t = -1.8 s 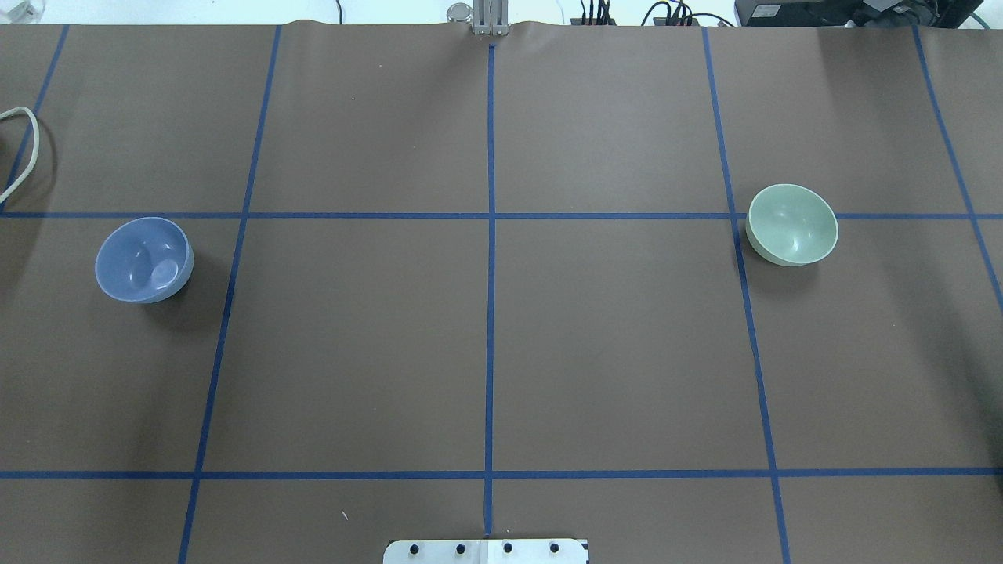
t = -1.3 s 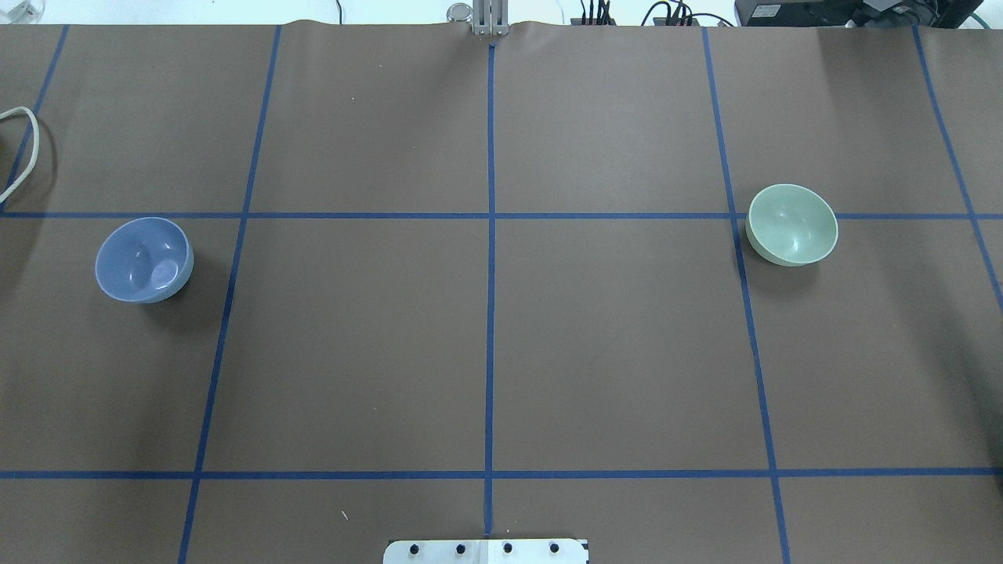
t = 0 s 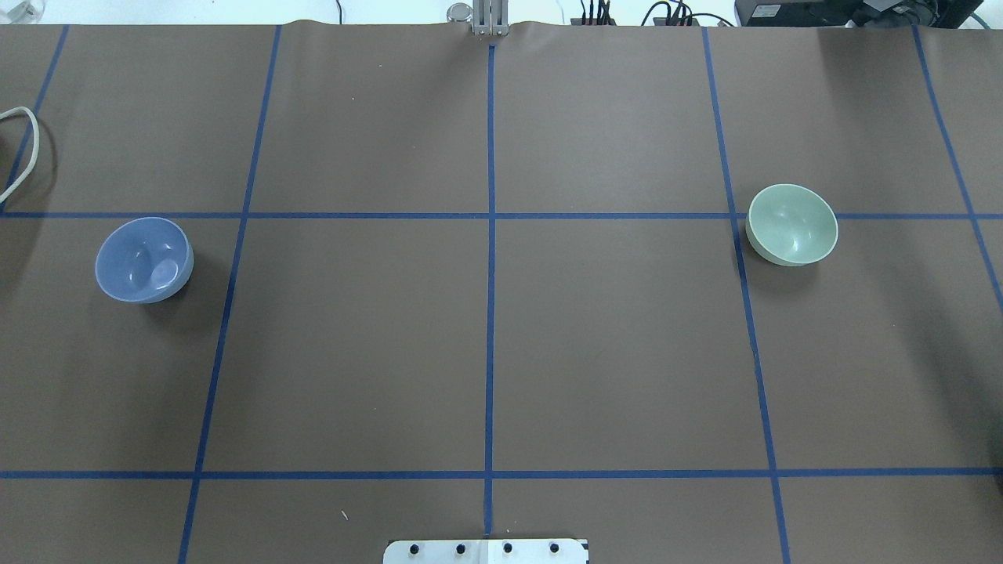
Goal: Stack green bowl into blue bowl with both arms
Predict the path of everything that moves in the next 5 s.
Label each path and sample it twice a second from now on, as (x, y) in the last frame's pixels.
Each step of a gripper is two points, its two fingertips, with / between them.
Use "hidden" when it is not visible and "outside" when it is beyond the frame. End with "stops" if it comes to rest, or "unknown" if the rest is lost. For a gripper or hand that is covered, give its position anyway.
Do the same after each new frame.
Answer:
blue bowl: (144, 260) (144, 260) (144, 260) (144, 260) (145, 260) (190, 241) (234, 223) (278, 205) (413, 239) (482, 275) (486, 281)
robot's left gripper: outside outside outside (6, 184)/(63, 197) (66, 223)/(116, 237) (103, 238)/(121, 244) (131, 236)/(133, 237) (226, 202)/(228, 202) (372, 238)/(375, 238) (441, 274)/(443, 274) (443, 279)/(447, 279)
robot's right gripper: outside (997, 138)/outside (927, 130)/(983, 108) (878, 149)/(933, 125) stops

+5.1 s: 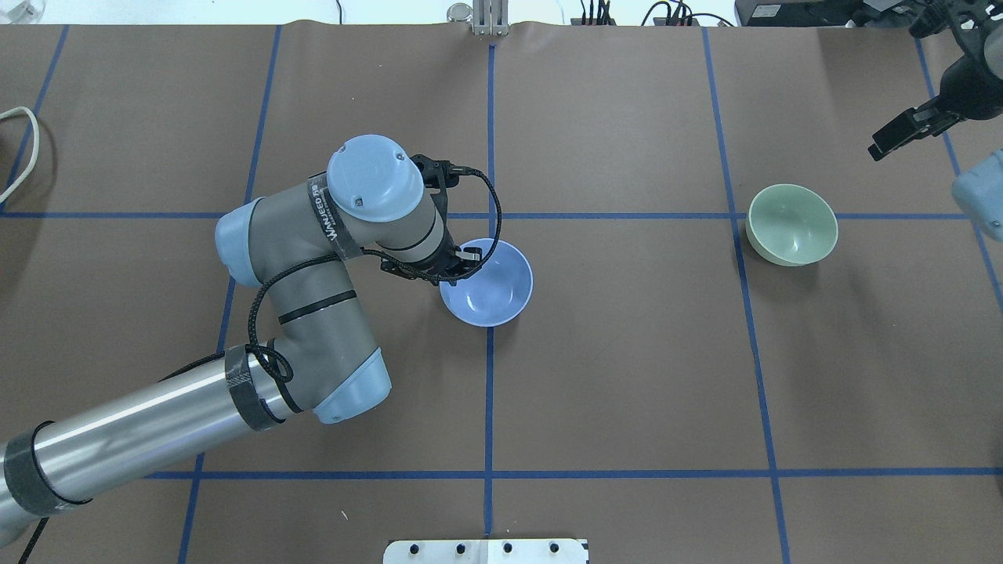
green bowl: (791, 226) (791, 226) (791, 226) (791, 226) (791, 226) (791, 226) (787, 222) (779, 217) (731, 205) (605, 182) (506, 217)
robot's left gripper: (441, 278)/(451, 278) (369, 238)/(427, 237) (169, 167)/(229, 175) outside outside outside outside outside outside outside outside
robot's right gripper: (874, 152)/(929, 129) (874, 153)/(929, 130) (877, 158)/(931, 135) (886, 177)/(938, 154) (866, 207)/(913, 183) (819, 216)/(862, 194) (811, 228)/(847, 211) (818, 224)/(827, 220) (788, 185)/(791, 185) (655, 168)/(658, 168) (538, 229)/(541, 230)

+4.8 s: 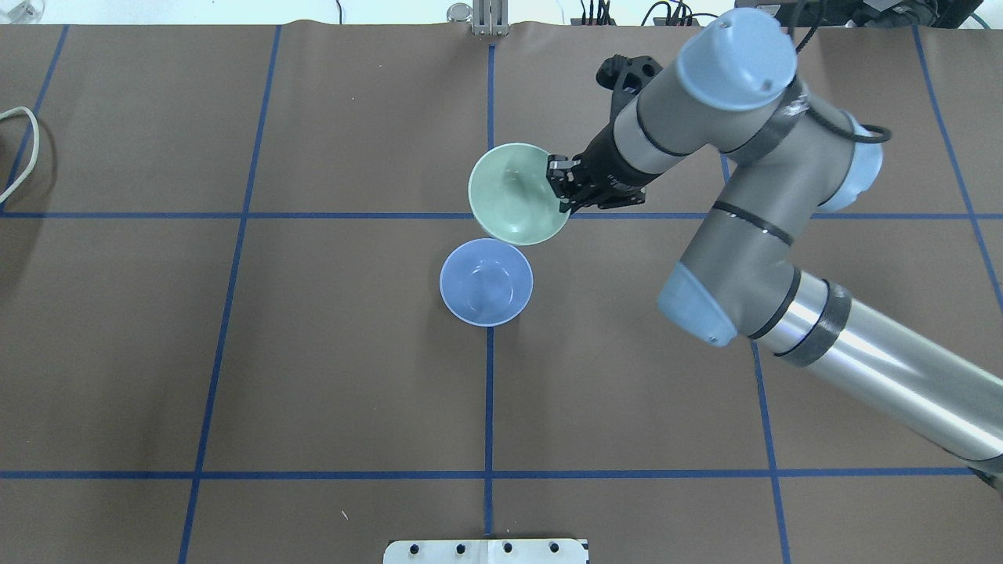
green bowl: (519, 194) (483, 259) (480, 272) (483, 276) stops
robot's right gripper: (567, 204)/(570, 204) (521, 267)/(524, 267) (527, 286)/(529, 286) (529, 286)/(532, 287) (529, 286)/(532, 286) (530, 282)/(533, 282) (511, 273)/(550, 277) (532, 209)/(593, 216) (675, 119)/(735, 121) (860, 121)/(918, 112) outside

